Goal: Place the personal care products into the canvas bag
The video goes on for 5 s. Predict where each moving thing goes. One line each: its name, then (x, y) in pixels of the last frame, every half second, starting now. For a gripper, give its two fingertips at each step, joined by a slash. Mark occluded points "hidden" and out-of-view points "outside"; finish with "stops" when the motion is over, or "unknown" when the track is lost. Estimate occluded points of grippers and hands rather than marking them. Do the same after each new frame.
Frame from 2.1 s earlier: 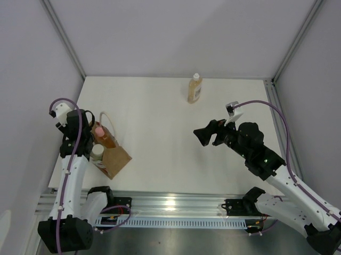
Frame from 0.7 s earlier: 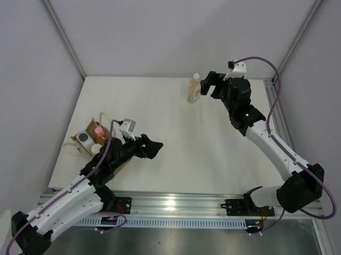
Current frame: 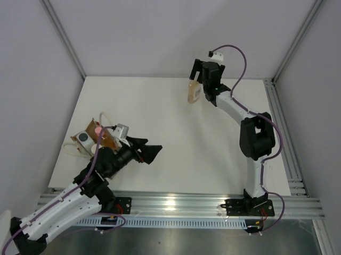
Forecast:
amber bottle with white cap: (195, 89) (195, 89) hidden hidden (171, 143) (170, 145) (170, 145) hidden hidden hidden hidden
robot's left gripper: (148, 140)/(161, 146) (148, 140)/(161, 146) (147, 140)/(160, 145) (142, 139)/(157, 143) (133, 138)/(149, 139) (132, 140)/(148, 141) (155, 138)/(173, 143) (164, 138)/(183, 143) (165, 137)/(181, 139) (169, 137)/(179, 138) (152, 138)/(162, 138)
robot's right gripper: (194, 71)/(211, 75) (188, 81)/(203, 84) (192, 84)/(201, 85) (187, 110)/(196, 110) (164, 141)/(176, 138) (163, 132)/(182, 128) (193, 119)/(210, 117) (195, 136)/(210, 133) stops

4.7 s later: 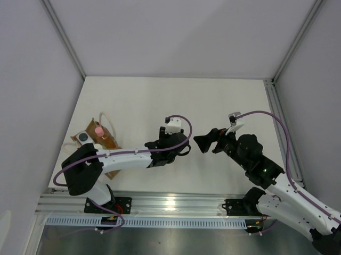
amber bottle with white cap: hidden hidden hidden (103, 143) (106, 141) (107, 139) (105, 138) (101, 134) (108, 135) (108, 139) hidden
orange bottle with pink cap: (104, 138) (104, 138) hidden hidden hidden hidden hidden hidden hidden hidden (96, 134)
robot's left gripper: (167, 137)/(177, 138) (139, 135)/(151, 134) (108, 131)/(120, 128) (90, 132)/(102, 127) (92, 127)/(104, 122) (91, 125)/(102, 119) (89, 121)/(99, 115) (83, 115)/(94, 110) (89, 113)/(95, 110) (96, 119)/(96, 119) (126, 114)/(145, 114)

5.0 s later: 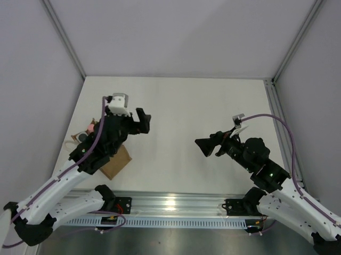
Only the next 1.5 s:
robot's left gripper: (130, 114)/(150, 116) (157, 135)/(171, 146) (153, 137)/(166, 149) (151, 137)/(164, 149)

